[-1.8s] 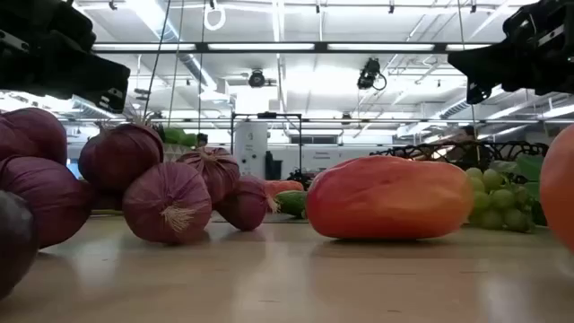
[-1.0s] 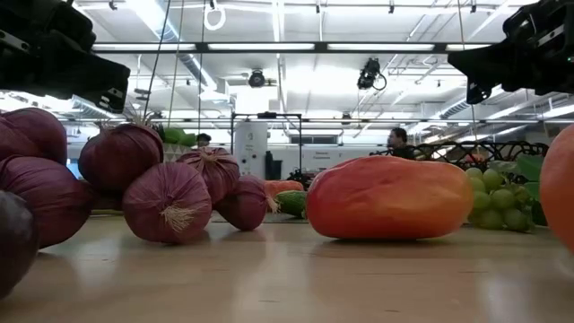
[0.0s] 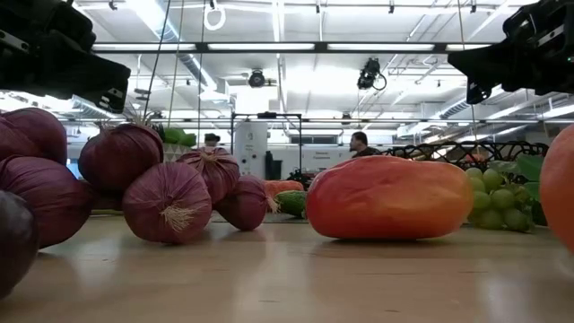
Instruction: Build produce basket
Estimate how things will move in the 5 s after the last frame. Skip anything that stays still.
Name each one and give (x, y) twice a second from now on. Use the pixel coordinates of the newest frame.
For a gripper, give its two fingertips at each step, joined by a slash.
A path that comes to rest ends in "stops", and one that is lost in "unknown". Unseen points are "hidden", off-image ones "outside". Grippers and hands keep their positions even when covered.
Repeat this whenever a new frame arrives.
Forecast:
green cucumber: (300, 204) (300, 204) (300, 204) (300, 204) (300, 204) (299, 202) (299, 196) (339, 129) (375, 71) (383, 55) (381, 64)
robot's left gripper: (129, 75)/(125, 73) (129, 75)/(125, 73) (145, 82)/(139, 78) (207, 111)/(207, 99) (287, 141)/(300, 130) (297, 193)/(318, 185) (307, 205)/(320, 203) (331, 147)/(338, 144) (369, 74)/(376, 66) (378, 64)/(385, 54) (377, 69)/(386, 57)
robot's right gripper: (448, 61)/(447, 61) (447, 61)/(447, 61) (447, 61)/(447, 61) (448, 61)/(447, 61) (447, 61)/(447, 61) (447, 61)/(447, 61) (447, 59)/(447, 60) (433, 78)/(428, 94) (424, 52)/(420, 81) (403, 39)/(401, 66) (375, 46)/(376, 62)

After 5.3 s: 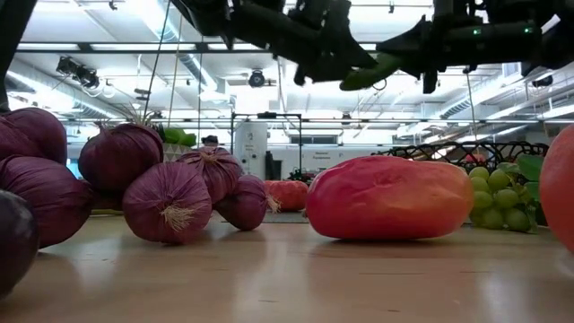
green cucumber: (380, 69) (417, 112) hidden hidden hidden hidden hidden hidden hidden hidden hidden
slender dark eggplant: hidden hidden hidden hidden hidden hidden hidden (244, 168) (284, 112) (325, 64) (340, 53)
robot's left gripper: (363, 73)/(377, 60) (290, 103)/(307, 102) (271, 155)/(286, 159) (247, 173)/(260, 180) (223, 181)/(238, 186) (216, 191)/(231, 197) (211, 208)/(222, 214) (242, 183)/(247, 183) (310, 91)/(316, 84) (340, 41)/(346, 29) (354, 29)/(360, 14)
robot's right gripper: (376, 53)/(377, 61) (411, 102)/(417, 104) (422, 116)/(435, 117) (408, 114)/(432, 124) (402, 111)/(421, 127) (400, 110)/(419, 130) (398, 124)/(417, 143) (387, 102)/(404, 124) (376, 94)/(389, 116) (354, 66)/(363, 90) (334, 41)/(343, 65)

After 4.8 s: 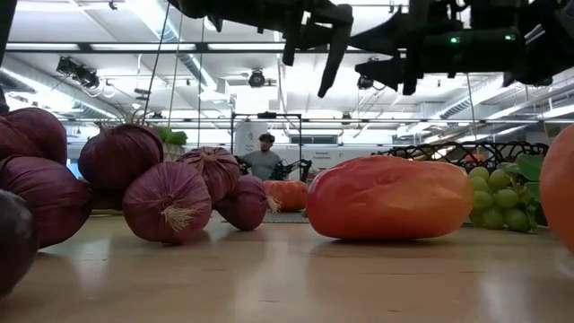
slender dark eggplant: (336, 51) (346, 55) (361, 63) (382, 71) (406, 79) (399, 91) (374, 105) (394, 104) (432, 117) hidden hidden
robot's left gripper: (347, 35)/(353, 21) (359, 25)/(365, 8) (336, 46)/(342, 31) (277, 91)/(283, 84) (270, 113)/(275, 109) (280, 106)/(286, 101) (275, 113)/(280, 112) (268, 119)/(275, 117) (271, 117)/(278, 113) (222, 121)/(229, 102) (190, 136)/(186, 118)
robot's right gripper: (348, 45)/(355, 69) (328, 59)/(340, 77) (345, 85)/(348, 86) (408, 88)/(415, 84) (423, 99)/(430, 95) (402, 104)/(409, 102) (370, 123)/(374, 122) (394, 114)/(398, 115) (446, 136)/(453, 138) (407, 80)/(412, 105) (409, 63)/(404, 95)

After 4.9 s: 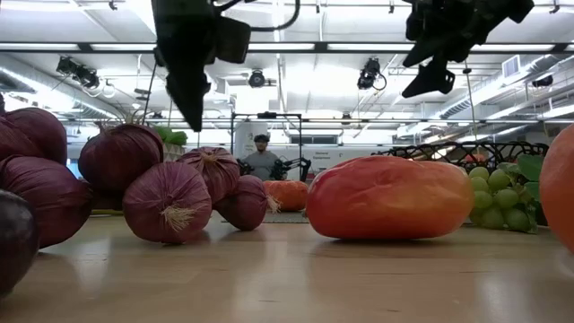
small yellow-orange fruit: hidden hidden hidden hidden hidden (375, 161) (406, 118) hidden hidden hidden hidden
robot's left gripper: (197, 132)/(196, 115) (231, 130)/(231, 108) (273, 116)/(290, 102) (254, 147)/(266, 141) (246, 151)/(257, 146) (242, 151)/(251, 146) (246, 150)/(254, 145) (257, 144)/(265, 139) (256, 144)/(264, 139) (237, 152)/(240, 149) (245, 132)/(251, 123)
robot's right gripper: (406, 65)/(404, 95) (418, 65)/(401, 99) (391, 148)/(383, 154) (391, 190)/(383, 188) (381, 205)/(376, 202) (366, 181)/(367, 181) (384, 90)/(390, 98) (443, 123)/(456, 127) (431, 108)/(447, 126) (466, 113)/(473, 144) (455, 163)/(456, 177)

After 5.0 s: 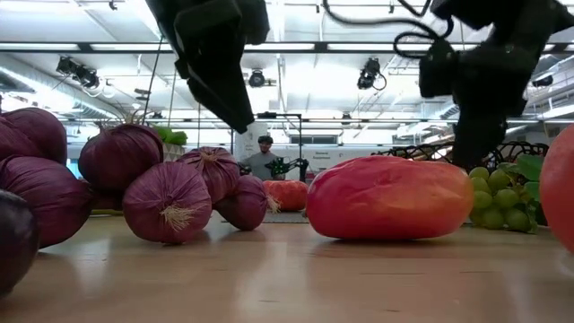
bunch of green grapes: (496, 200) (498, 199) (468, 169) (446, 112) (460, 114) (467, 137) (471, 161) (475, 185) (475, 190) stops
red-orange mango: (389, 197) (389, 197) (389, 197) (389, 197) (389, 197) (389, 197) (389, 197) (389, 197) (393, 196) (396, 178) (385, 106)
robot's left gripper: (245, 132)/(251, 123) (246, 130)/(252, 119) (288, 85)/(300, 69) (278, 81)/(284, 65) (213, 98)/(201, 87) (301, 52)/(302, 11) (346, 114)/(350, 78) (351, 174)/(356, 154) (356, 196)/(367, 187) (358, 190)/(366, 185) (357, 111)/(369, 97)
robot's right gripper: (455, 163)/(456, 177) (447, 203)/(449, 206) (430, 175)/(431, 176) (414, 88)/(416, 89) (436, 100)/(441, 98) (438, 107)/(450, 103) (429, 102)/(441, 102) (425, 98)/(436, 103) (437, 86)/(439, 103) (461, 88)/(457, 109) (448, 31)/(435, 69)

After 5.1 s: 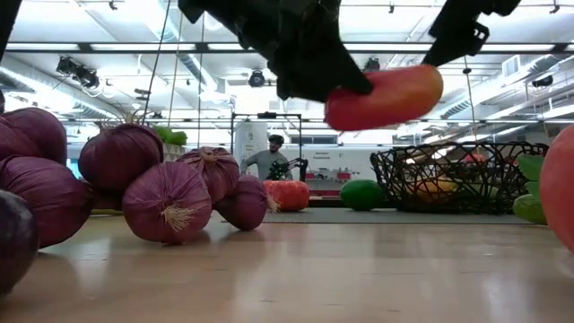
red-orange mango: (383, 98) (382, 83) (380, 85) (378, 82) (378, 84) (389, 102) (394, 110) (416, 111) (446, 117) (476, 153) (491, 178)
robot's left gripper: (356, 105)/(368, 90) (355, 91)/(368, 75) (354, 92)/(367, 76) (352, 88)/(364, 71) (350, 78)/(361, 61) (348, 43)/(360, 19) (342, 53)/(351, 34) (323, 78)/(337, 51) (303, 106)/(323, 91) (288, 122)/(309, 114) (285, 132)/(305, 128)
robot's right gripper: (436, 37)/(425, 68) (403, 44)/(397, 71) (405, 67)/(396, 91) (403, 75)/(397, 89) (398, 77)/(393, 89) (412, 99)/(408, 107) (410, 103)/(410, 110) (407, 98)/(420, 97) (448, 118)/(462, 108) (448, 127)/(468, 111) (433, 125)/(459, 109)

